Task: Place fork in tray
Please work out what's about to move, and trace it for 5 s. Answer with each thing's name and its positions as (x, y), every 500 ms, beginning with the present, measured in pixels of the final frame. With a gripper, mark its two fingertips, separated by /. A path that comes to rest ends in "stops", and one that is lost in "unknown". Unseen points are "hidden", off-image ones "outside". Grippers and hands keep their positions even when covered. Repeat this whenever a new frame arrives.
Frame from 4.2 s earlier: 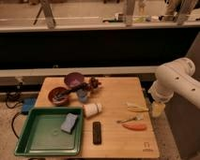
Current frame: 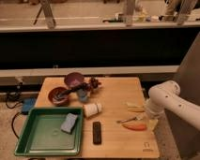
robot's right gripper: (149, 130)/(140, 109) (148, 131)/(139, 110) (146, 131)/(137, 111) (141, 127)/(135, 114) (138, 125)/(132, 114) (136, 125)/(128, 112) (133, 125)/(126, 112) (132, 127)/(125, 114) (130, 125)/(126, 117) (129, 123)/(127, 119) (129, 119)/(128, 118)

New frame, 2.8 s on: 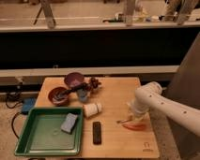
silver metal fork: (131, 119) (131, 119) (131, 119) (131, 120) (131, 121) (130, 116) (128, 113) (125, 112) (119, 109) (114, 107) (108, 106)
robot's right gripper: (134, 125)/(126, 112) (132, 126)/(125, 113) (131, 126)/(125, 115) (129, 124)/(126, 119) (128, 122)/(128, 120) (129, 118)/(128, 116) (126, 114)/(125, 113) (121, 111)/(121, 110) (120, 109)/(119, 108) (112, 107)/(111, 106) (106, 106)/(105, 105)

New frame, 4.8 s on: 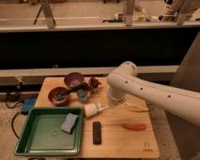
silver metal fork: (111, 106) (103, 106) (94, 106) (84, 108) (75, 110) (69, 113) (65, 114) (63, 115) (62, 115) stops
robot's right gripper: (110, 107)/(110, 105) (102, 106)/(102, 104) (94, 106)/(93, 105) (85, 108)/(84, 107) (78, 110)/(77, 109) (71, 112)/(70, 111) (67, 113)/(66, 112) (64, 114)/(63, 113) stops

